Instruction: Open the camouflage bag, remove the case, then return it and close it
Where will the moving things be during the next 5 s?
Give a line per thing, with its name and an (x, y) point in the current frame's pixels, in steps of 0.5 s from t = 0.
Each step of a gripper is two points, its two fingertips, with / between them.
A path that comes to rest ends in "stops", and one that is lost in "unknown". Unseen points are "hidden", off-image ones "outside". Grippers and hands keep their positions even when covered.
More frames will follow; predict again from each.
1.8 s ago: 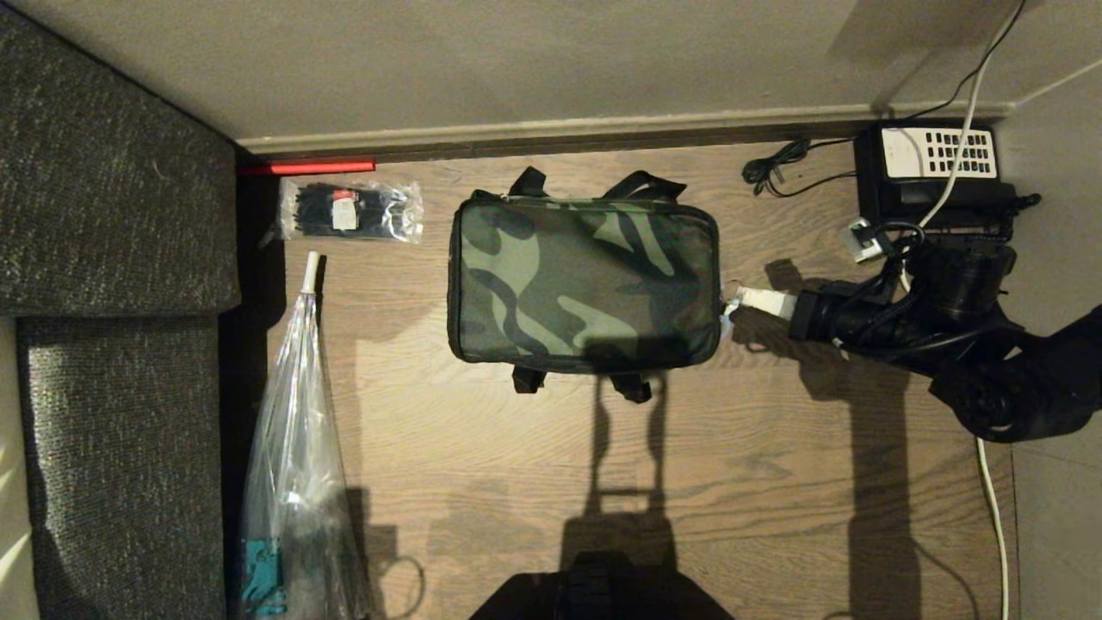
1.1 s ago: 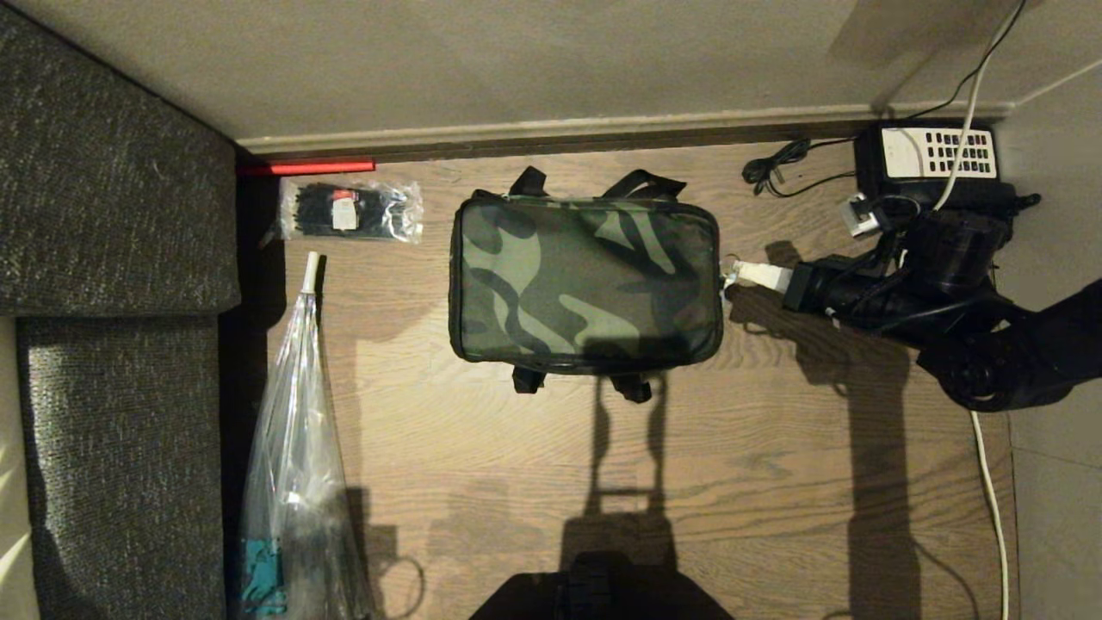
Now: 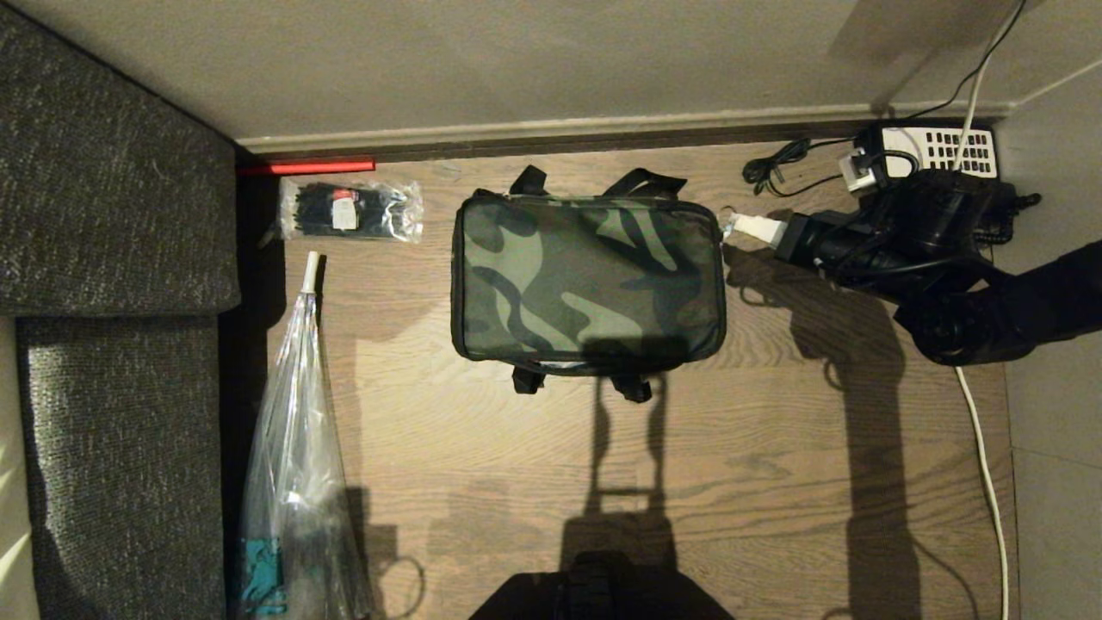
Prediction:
robot's right gripper: (737, 214)/(737, 214) (732, 201)/(733, 201) (729, 190)/(730, 190) (732, 177)/(733, 177) (733, 174)/(735, 174) (727, 202)/(745, 206) (713, 271)/(737, 287) (680, 279)/(705, 307) (673, 283)/(700, 309) (684, 285)/(714, 304) (707, 285)/(736, 305)

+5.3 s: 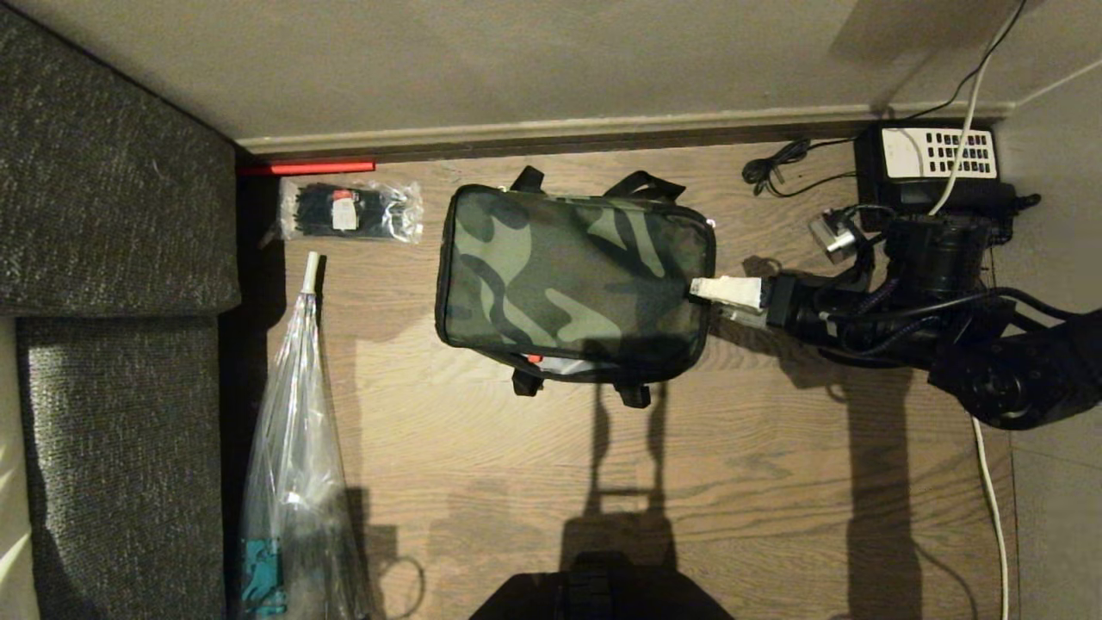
camouflage bag: (575, 282) (574, 282) (570, 278) (571, 273) (570, 270) (578, 270) (591, 269) (600, 262) (597, 258) (592, 253) (589, 239)
robot's right gripper: (694, 286)/(722, 305) (666, 276)/(693, 305) (651, 243)/(678, 287) (667, 238)/(678, 260) (675, 225)/(676, 227) (682, 185)/(686, 197) (700, 127)/(704, 173) (744, 64)/(737, 132) (718, 98)/(712, 180) (740, 31)/(714, 141) outside/(720, 111)

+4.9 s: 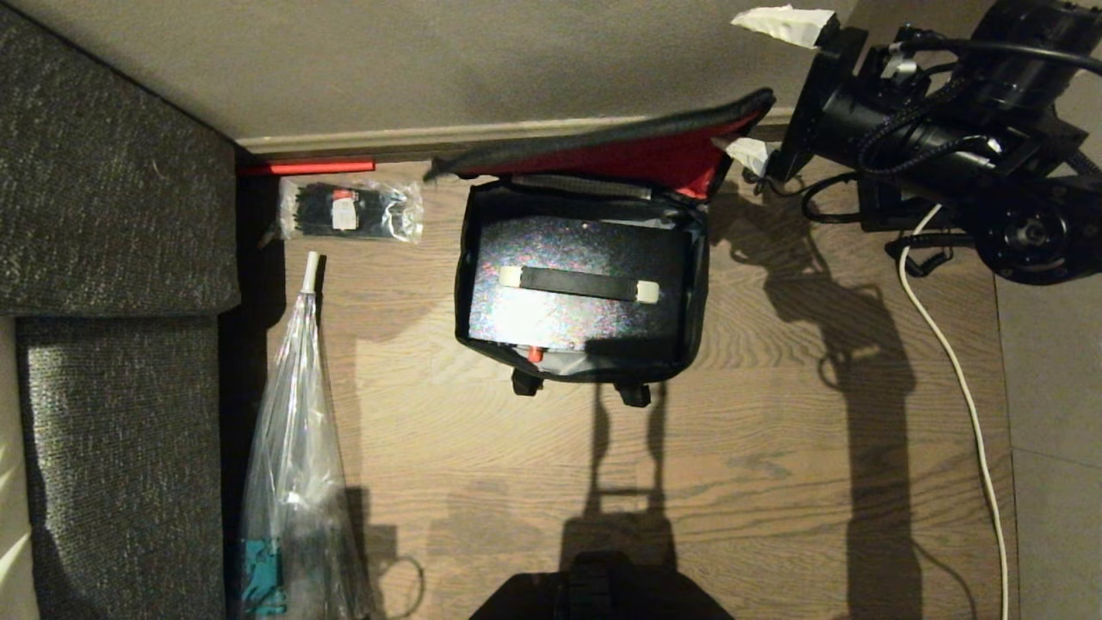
camouflage bag: (589, 250) (589, 212) (589, 212) (589, 212) (589, 212) (589, 212) (589, 212) (589, 213) (587, 221) (586, 229) (584, 248)
robot's right gripper: outside/(718, 116) outside/(728, 109) (760, 78)/(742, 141) (791, 270)/(791, 271) (1008, 510)/(1008, 509) outside outside stops

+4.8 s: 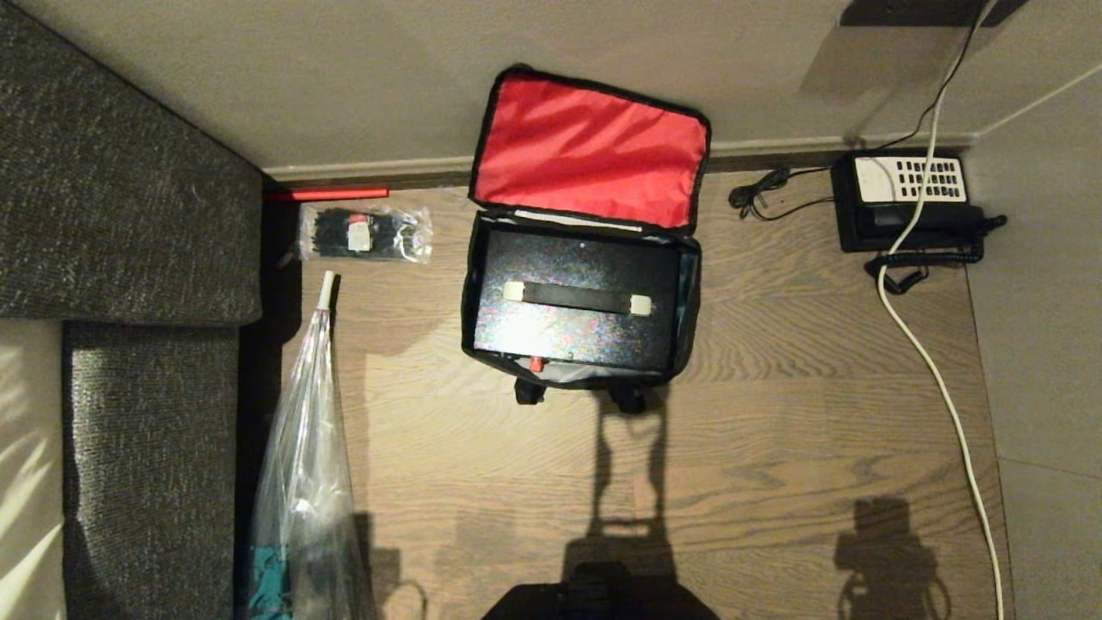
camouflage bag: (585, 234) (582, 268) (580, 292) (579, 304) stops

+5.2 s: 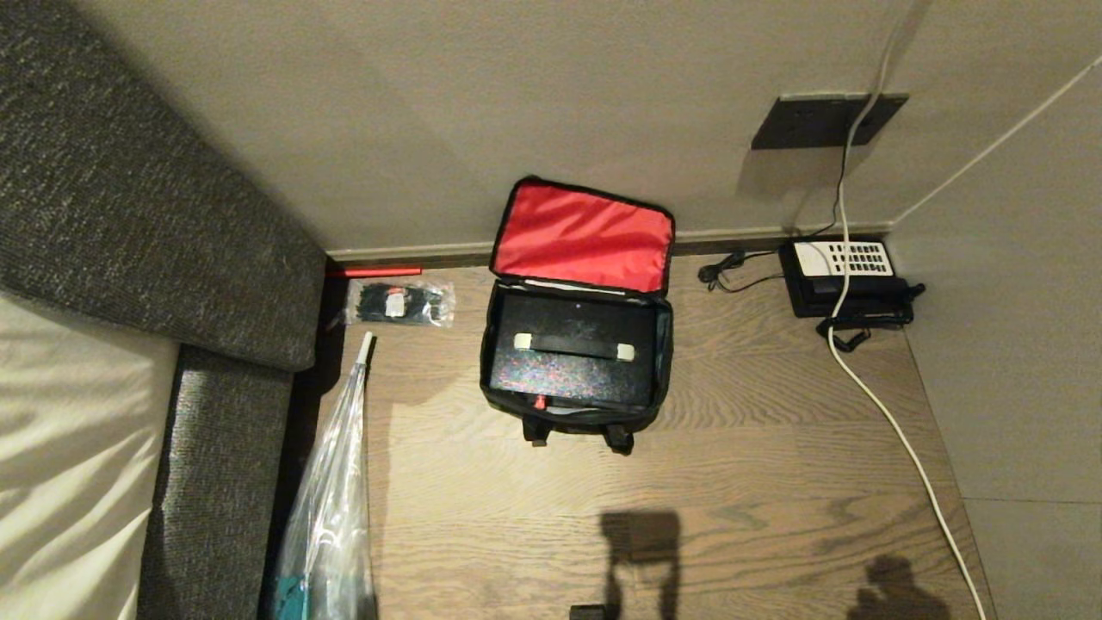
robot's right gripper: outside outside outside (1090, 489)/(1092, 488) (851, 321)/(853, 321) (717, 300)/(719, 300) (684, 338)/(685, 338) (682, 359)/(683, 358) (694, 354)/(696, 353) (726, 327)/(727, 327) (709, 322)/(711, 322)

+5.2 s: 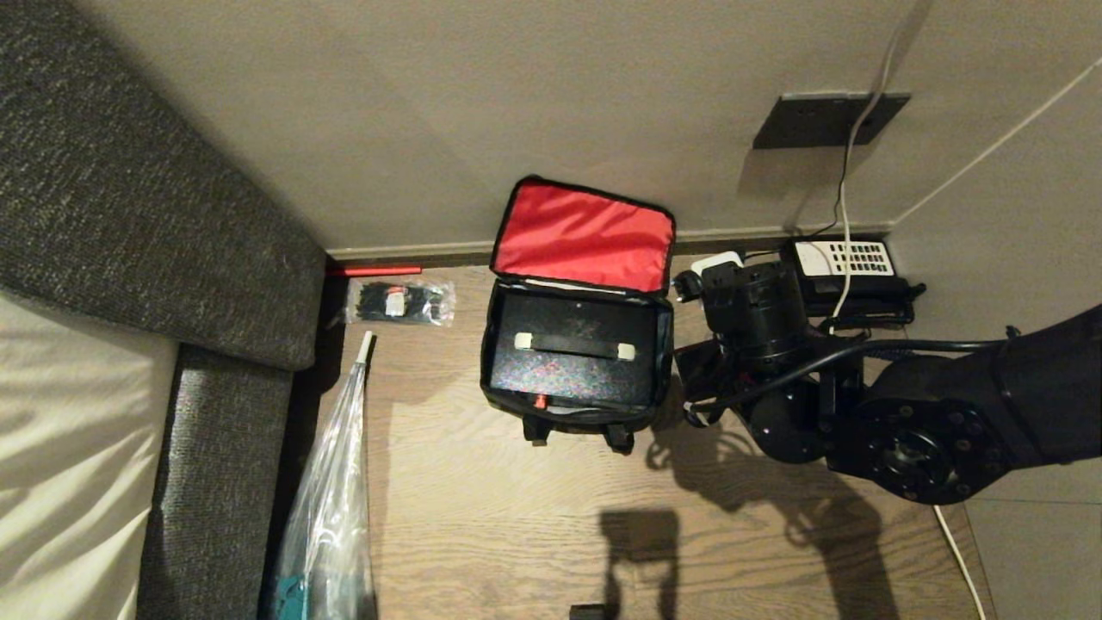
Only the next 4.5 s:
robot's right gripper: (711, 336)/(713, 336) (714, 348)/(716, 348) (686, 363)/(688, 362) (603, 344)/(605, 343) (564, 369)/(565, 368) (578, 384)/(585, 372) (575, 384)/(595, 342) (585, 352)/(611, 302) (576, 368)/(604, 315) (574, 379)/(601, 329)

